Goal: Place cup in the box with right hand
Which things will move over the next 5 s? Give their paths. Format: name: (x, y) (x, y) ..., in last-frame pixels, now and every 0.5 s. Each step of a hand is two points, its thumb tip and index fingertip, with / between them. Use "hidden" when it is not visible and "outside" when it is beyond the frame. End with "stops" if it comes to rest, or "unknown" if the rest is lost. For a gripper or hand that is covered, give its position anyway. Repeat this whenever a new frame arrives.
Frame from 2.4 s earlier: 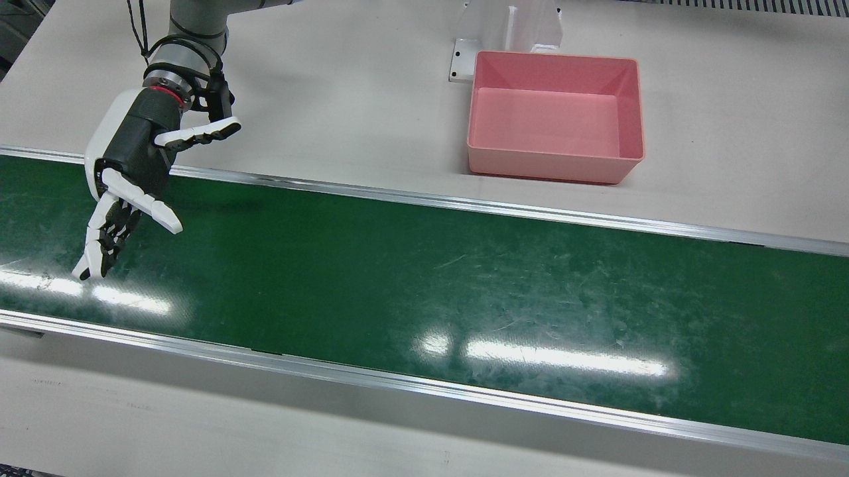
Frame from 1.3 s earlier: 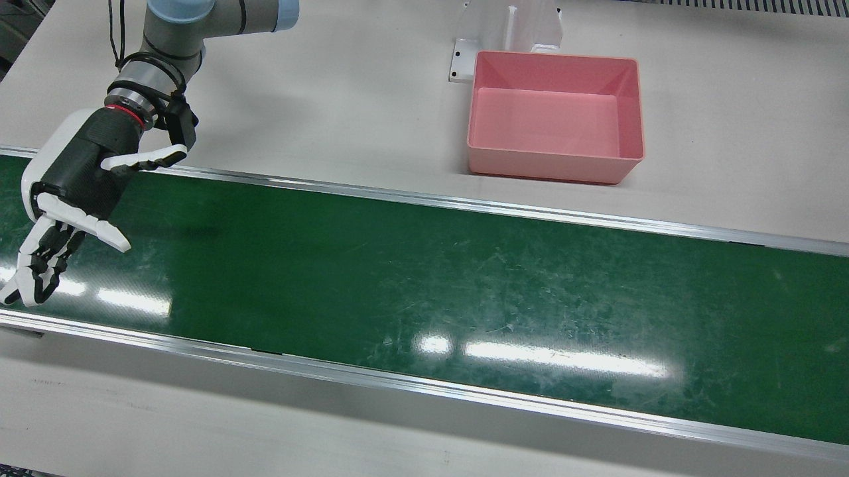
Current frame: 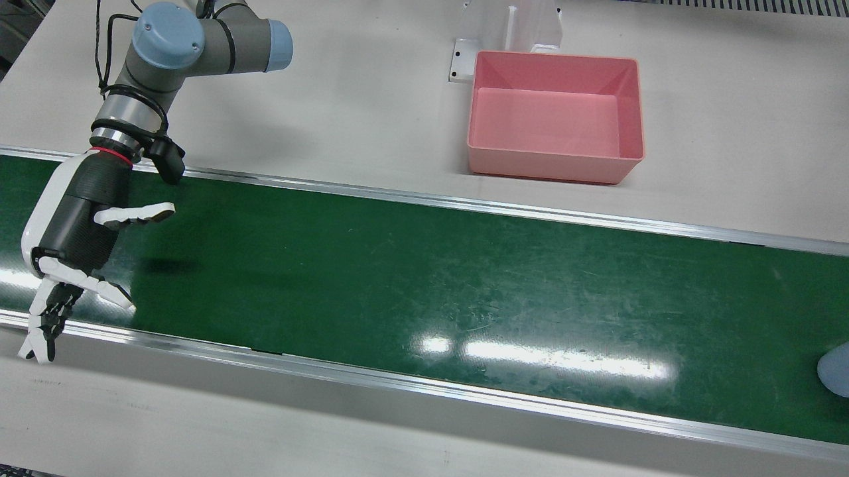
light blue plastic cup: (846, 368) (803, 358) (759, 348) (715, 338) (660, 330) (603, 322) (547, 314) (490, 305) (437, 298) (385, 291) (333, 284)
white and black robot hand: (172, 209)/(133, 309) (197, 215)/(153, 319) (222, 221)/(173, 330) (247, 226)/(193, 340) (253, 224)/(201, 339) (254, 223)/(204, 338) (255, 222)/(206, 337) (256, 221)/(208, 337) stops

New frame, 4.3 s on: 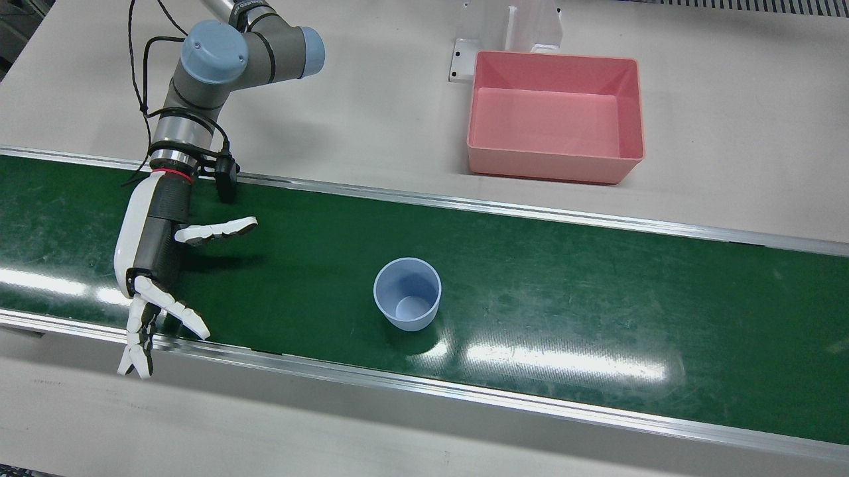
light blue plastic cup: (407, 294) (355, 287) (306, 280) (258, 274) (221, 269) (219, 271) (221, 260) (240, 193) (346, 142) (457, 92) (523, 68)
white and black robot hand: (256, 221)/(207, 337) (259, 221)/(211, 336) (261, 221)/(215, 335) (263, 221)/(218, 333) (263, 223)/(220, 332) (259, 232)/(216, 327) (261, 225)/(218, 310) (283, 153)/(241, 246) (377, 101)/(356, 185) (475, 50)/(476, 123) (535, 26)/(549, 95)

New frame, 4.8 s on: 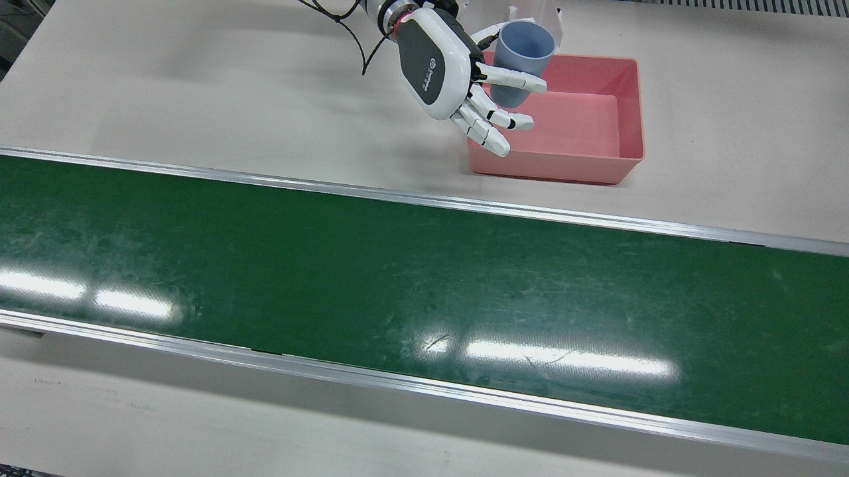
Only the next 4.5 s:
light blue plastic cup: (521, 62) (526, 76) (531, 89) (534, 99) (529, 97) (515, 97) (503, 97) (495, 98) stops
white and black robot hand: (532, 21)/(545, 87) (540, 32)/(554, 106) (548, 42)/(563, 124) (545, 47)/(564, 137) (492, 42)/(519, 142) (397, 76)/(407, 175) (256, 112)/(248, 212) (60, 153)/(31, 255) outside outside

